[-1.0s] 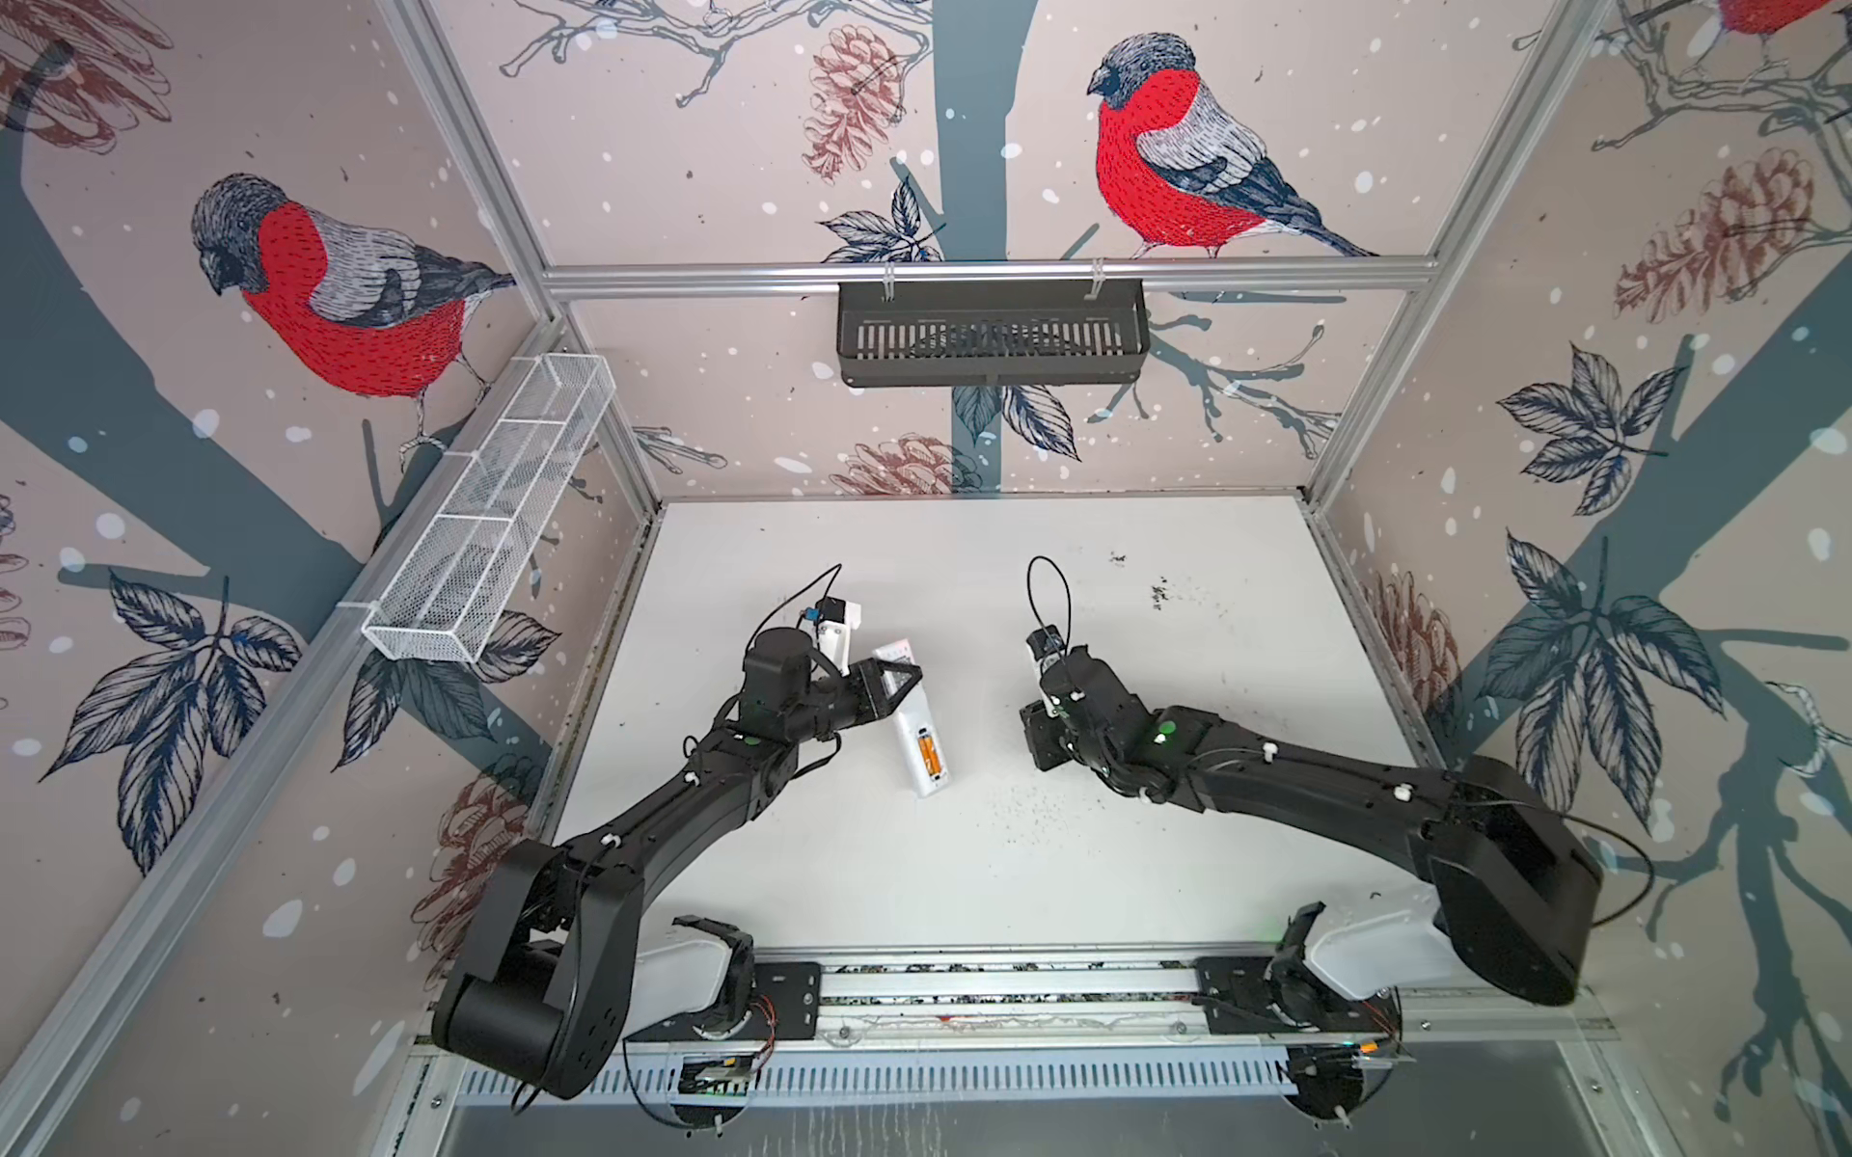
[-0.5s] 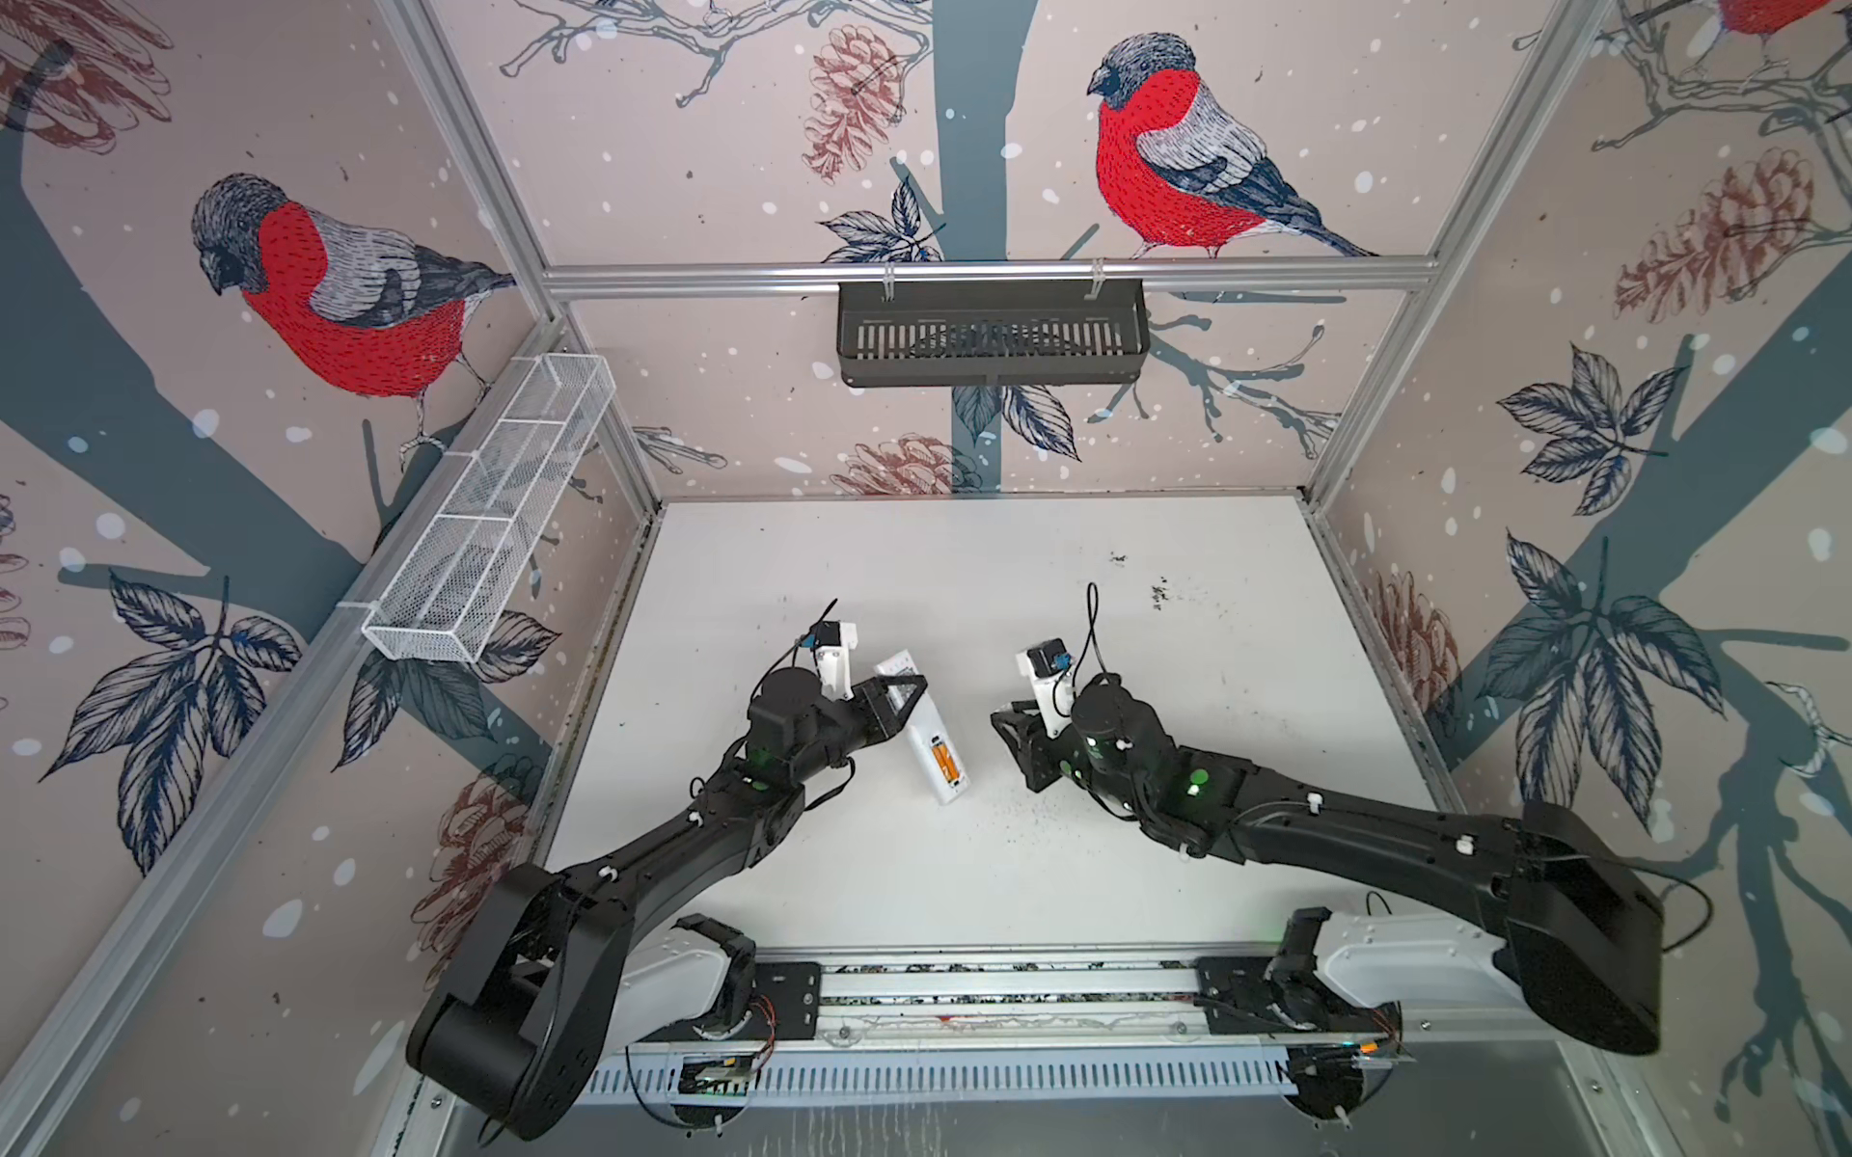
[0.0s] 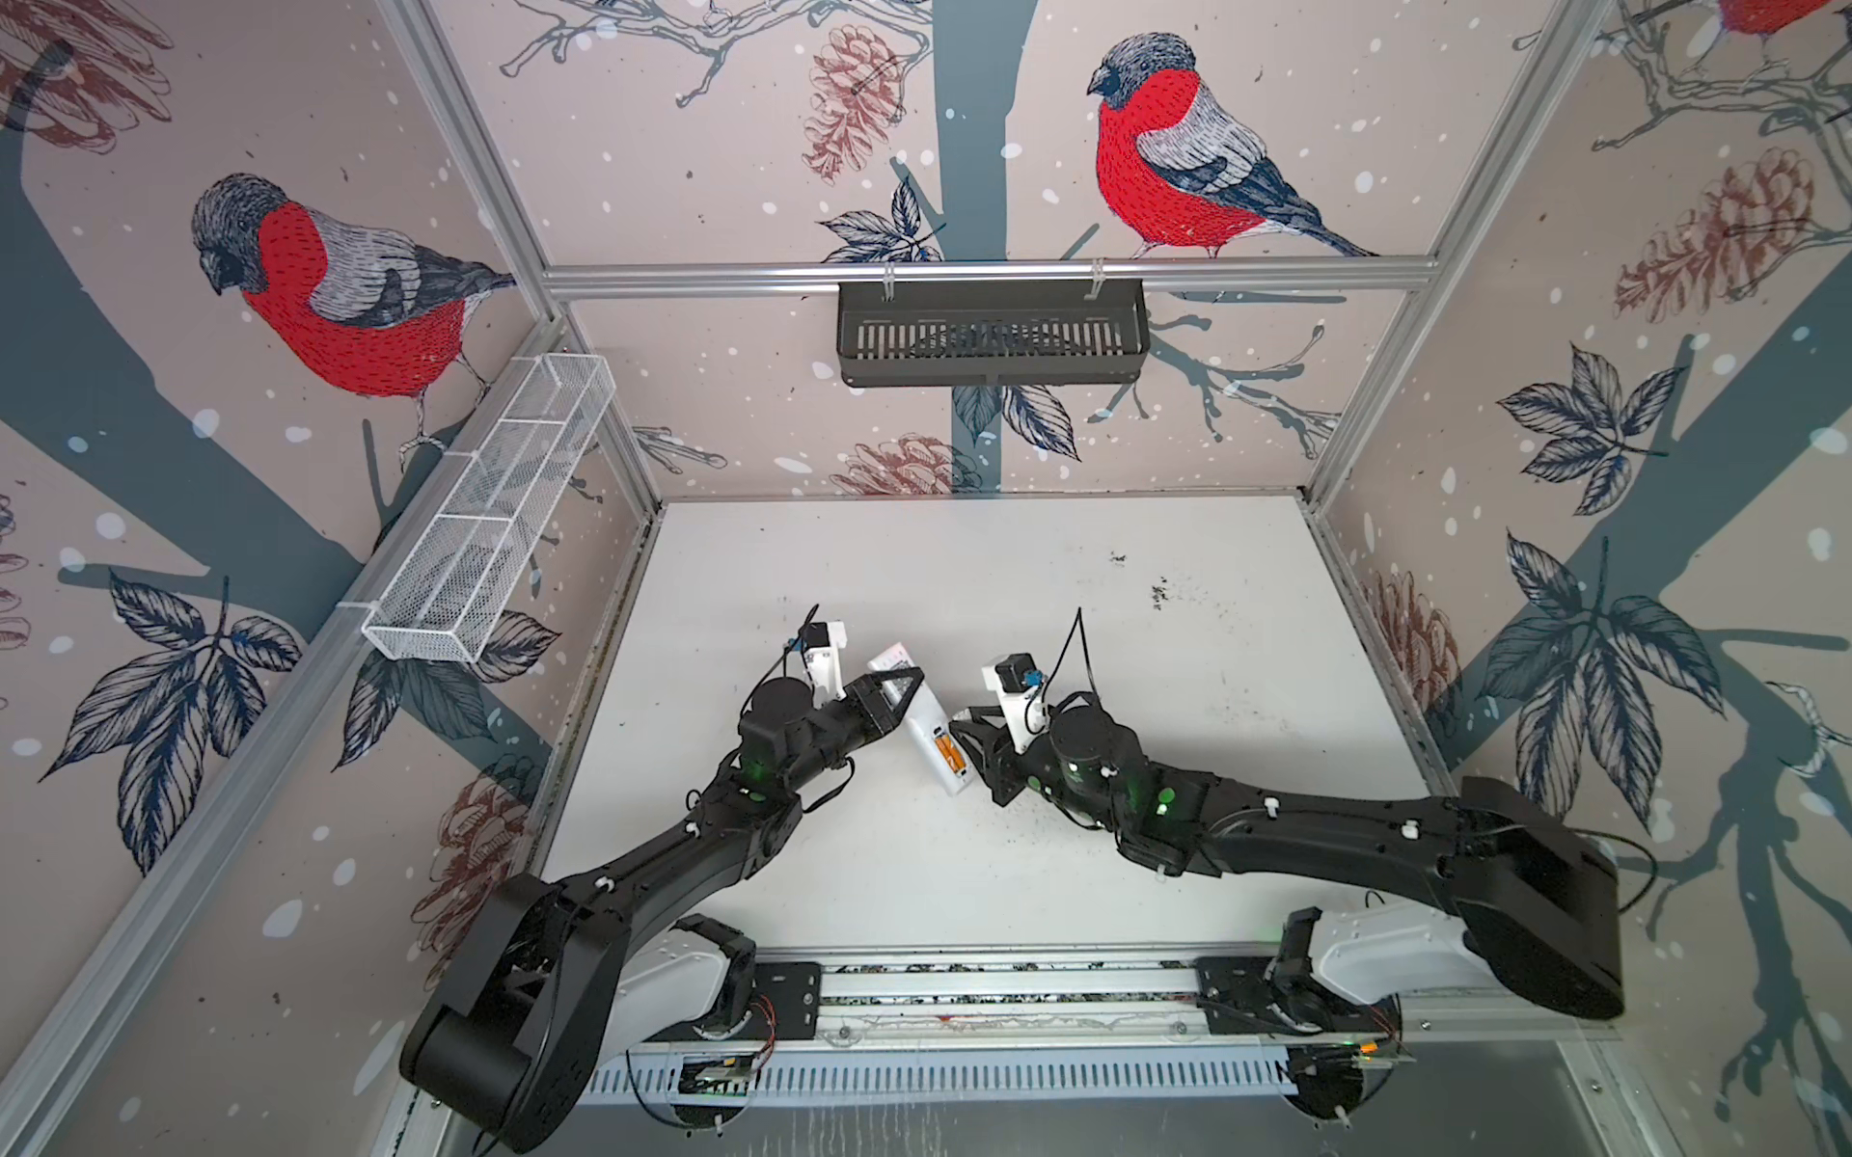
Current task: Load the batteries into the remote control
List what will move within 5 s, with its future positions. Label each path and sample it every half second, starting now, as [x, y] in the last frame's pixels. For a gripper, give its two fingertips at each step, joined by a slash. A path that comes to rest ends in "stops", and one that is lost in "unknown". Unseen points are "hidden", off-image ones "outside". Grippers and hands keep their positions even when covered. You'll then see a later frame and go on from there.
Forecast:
left gripper: [920, 674]/[900, 714] [917, 671]/[897, 712] [917, 668]/[897, 709] [920, 668]/[900, 708] [920, 665]/[900, 706] [921, 663]/[900, 706] [937, 670]/[910, 710] [954, 678]/[921, 716] [958, 680]/[923, 717] stops
right gripper: [952, 726]/[972, 720] [935, 732]/[958, 720] [935, 732]/[958, 720] [940, 735]/[963, 720] [937, 741]/[961, 723] [940, 748]/[967, 721] [957, 753]/[984, 716] [965, 769]/[984, 734] [960, 770]/[982, 740] stops

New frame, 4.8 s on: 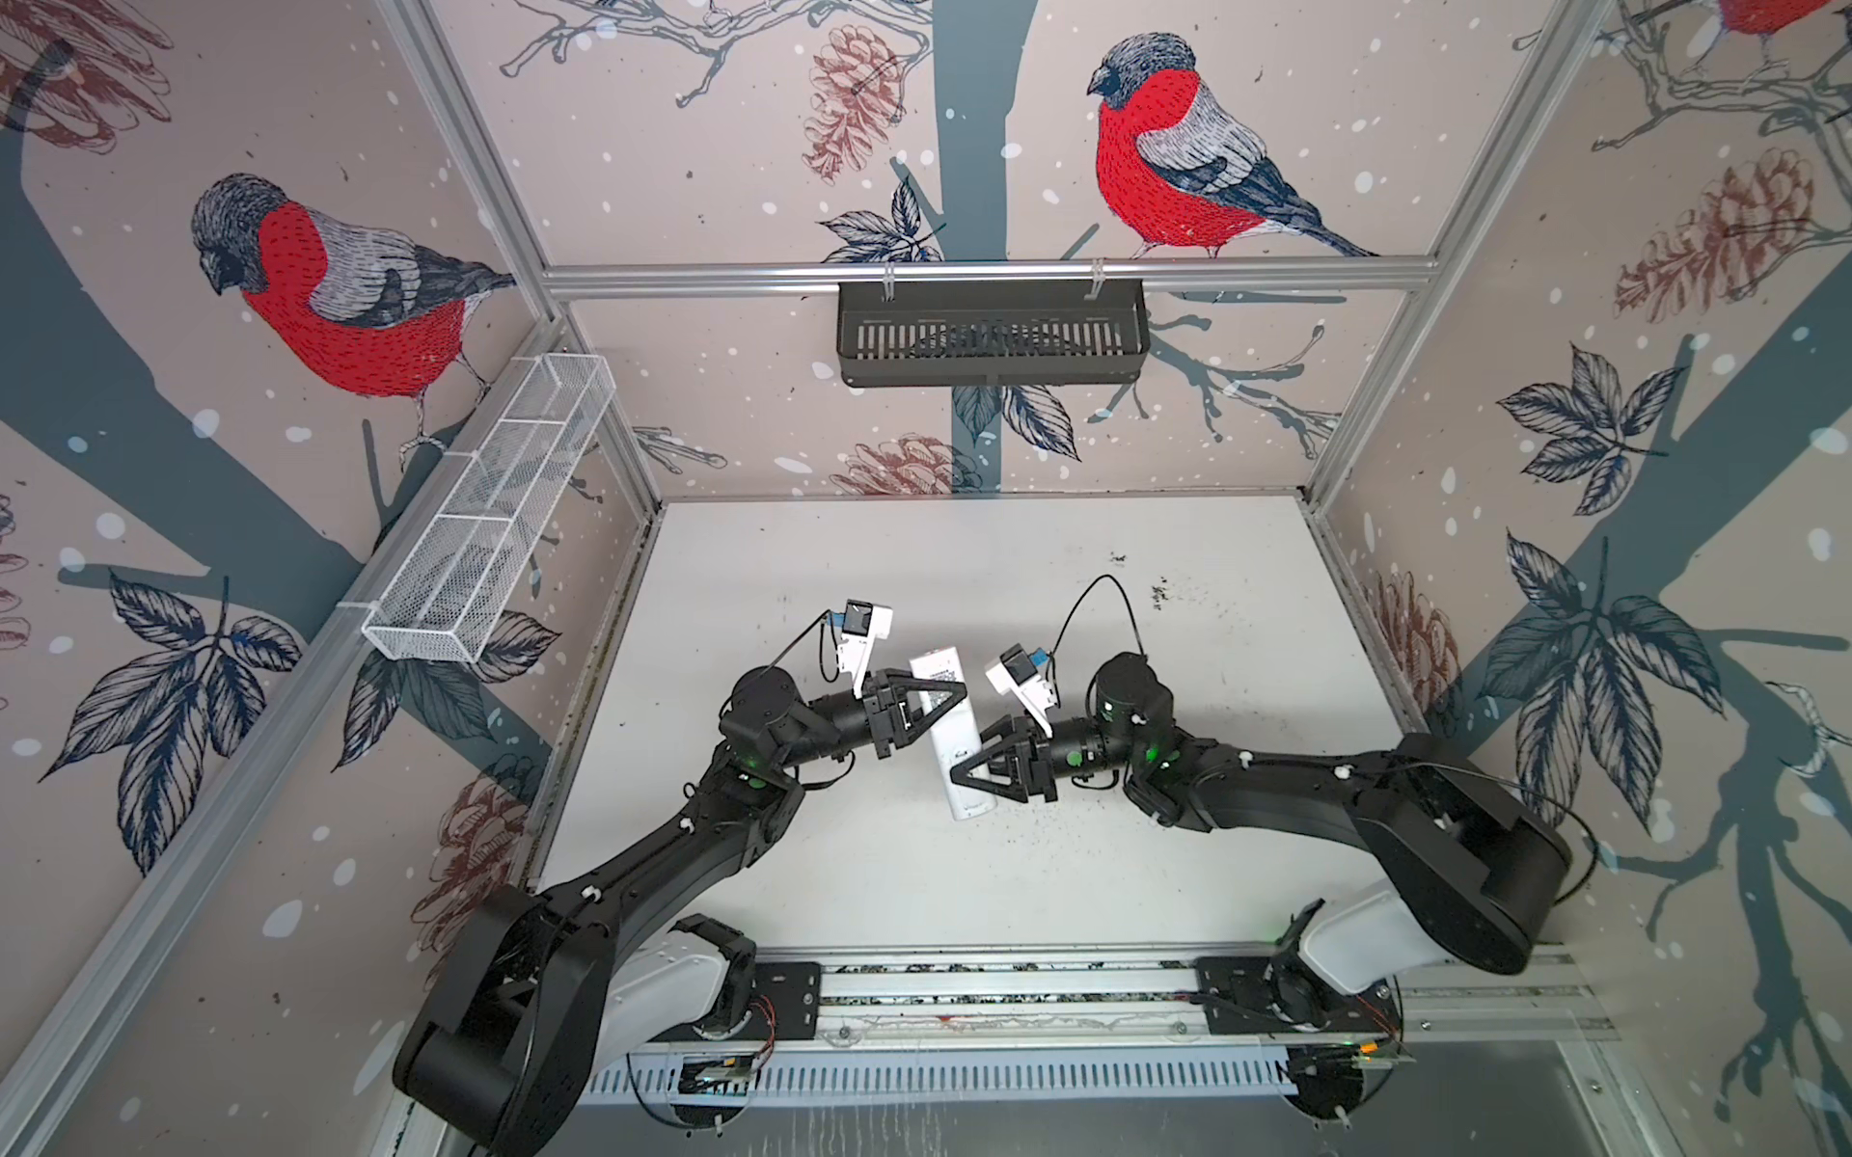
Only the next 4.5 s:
white remote control: [952, 732] [952, 732] [966, 713] [1037, 660] [1048, 667] [1055, 678] stops
left gripper: [967, 688]/[926, 723] [967, 686]/[926, 723] [967, 672]/[929, 715] [948, 666]/[923, 712] [947, 665]/[924, 712] [948, 665]/[925, 712] [955, 654]/[929, 700] [877, 647]/[806, 676] [813, 645]/[715, 663] [784, 654]/[692, 671]
right gripper: [949, 772]/[981, 735] [952, 772]/[981, 737] [963, 751]/[995, 724] [1026, 698]/[1047, 683] [1033, 696]/[1059, 684] [1037, 699]/[1068, 688] [1047, 688]/[1079, 677] [1122, 657]/[1161, 651] [1185, 637]/[1235, 637] [1218, 639]/[1288, 648]

